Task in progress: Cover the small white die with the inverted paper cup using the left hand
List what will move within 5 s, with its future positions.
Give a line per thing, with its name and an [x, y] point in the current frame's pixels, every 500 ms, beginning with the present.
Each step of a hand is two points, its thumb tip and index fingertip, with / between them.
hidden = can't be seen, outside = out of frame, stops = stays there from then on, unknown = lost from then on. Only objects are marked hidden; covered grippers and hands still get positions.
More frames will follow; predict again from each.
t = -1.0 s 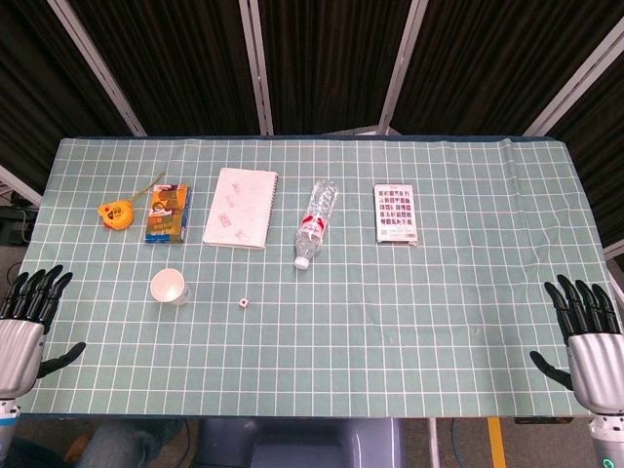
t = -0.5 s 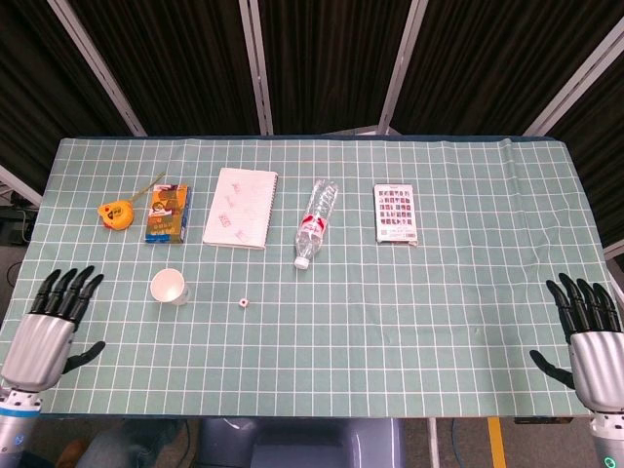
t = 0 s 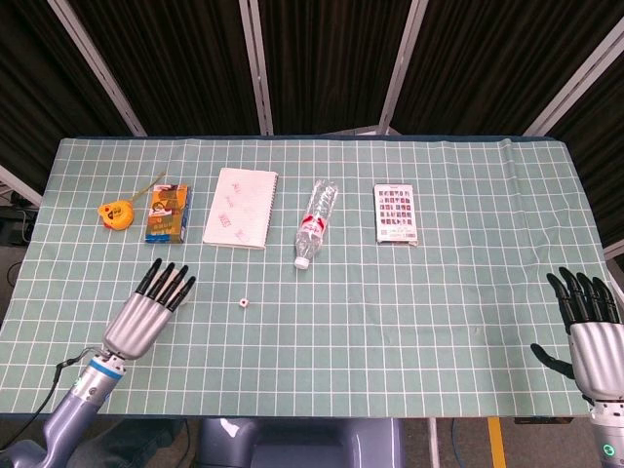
white paper cup: [170, 288] [170, 288] [174, 287] [181, 291] [179, 296] [178, 300] [178, 302] [177, 305] [176, 307] [189, 294] [220, 287]
left robot hand: [168, 318]/[194, 277] [185, 307]/[210, 272] [180, 306]/[198, 280] [175, 305]/[185, 271] [179, 312]/[182, 280] [180, 317]/[189, 256] [184, 321]/[204, 278] [185, 323]/[203, 287] [185, 324]/[200, 290] [202, 307]/[201, 275] [228, 295]/[221, 266]

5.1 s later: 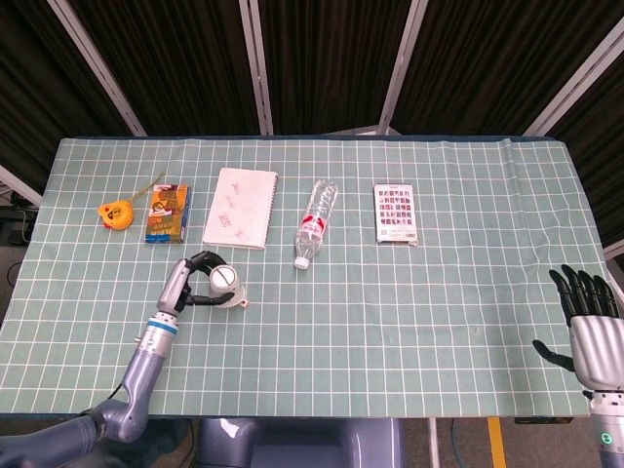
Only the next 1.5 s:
white paper cup: [227, 287] [239, 292] [242, 296] [242, 296]
left robot hand: [234, 293]/[225, 264] [246, 300]/[238, 264] [234, 308]/[221, 242] [185, 302]/[174, 232]

